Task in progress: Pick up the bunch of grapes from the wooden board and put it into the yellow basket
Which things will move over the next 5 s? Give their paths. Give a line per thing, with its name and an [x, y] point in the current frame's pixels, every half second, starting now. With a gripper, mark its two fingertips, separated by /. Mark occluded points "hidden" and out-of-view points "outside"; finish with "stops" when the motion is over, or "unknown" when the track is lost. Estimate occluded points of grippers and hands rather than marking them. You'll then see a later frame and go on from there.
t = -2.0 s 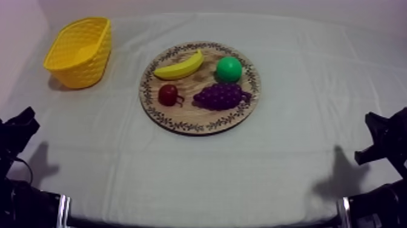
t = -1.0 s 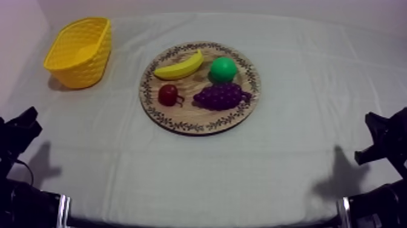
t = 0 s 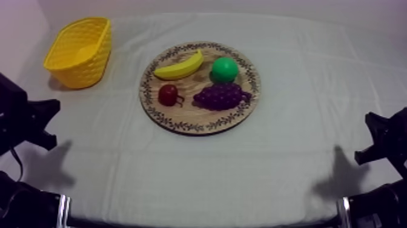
robot's left gripper: [58, 111]/[58, 111] [66, 80]/[66, 80] [109, 57]/[109, 57] [162, 60]/[162, 60] [197, 64]/[199, 68] [200, 57]/[211, 86] [209, 65]/[220, 102] [212, 70]/[225, 105] [212, 73]/[226, 107] [212, 80]/[226, 113] [214, 82]/[224, 106]

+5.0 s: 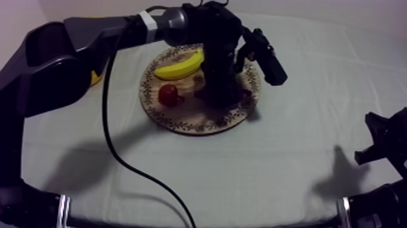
purple bunch of grapes: [222, 95] [223, 88] [219, 64] [171, 27] [119, 8] [81, 11] [74, 26] [88, 54] [84, 61] stops
robot's left gripper: [214, 82]/[224, 106] [210, 78]/[222, 103] [202, 55]/[217, 82] [158, 25]/[176, 43] [108, 5]/[129, 13] [63, 16]/[84, 17] [61, 26]/[82, 26] [65, 48]/[91, 46] [55, 47]/[83, 43] [46, 45]/[70, 42] [47, 67]/[64, 69]

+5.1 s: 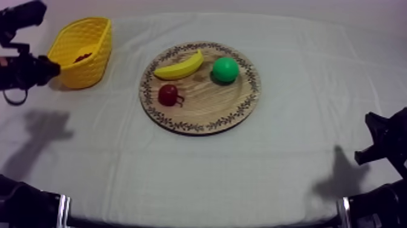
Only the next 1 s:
robot's left gripper: [44, 74]/[60, 76] [44, 113]/[45, 114] [46, 123]/[46, 123]

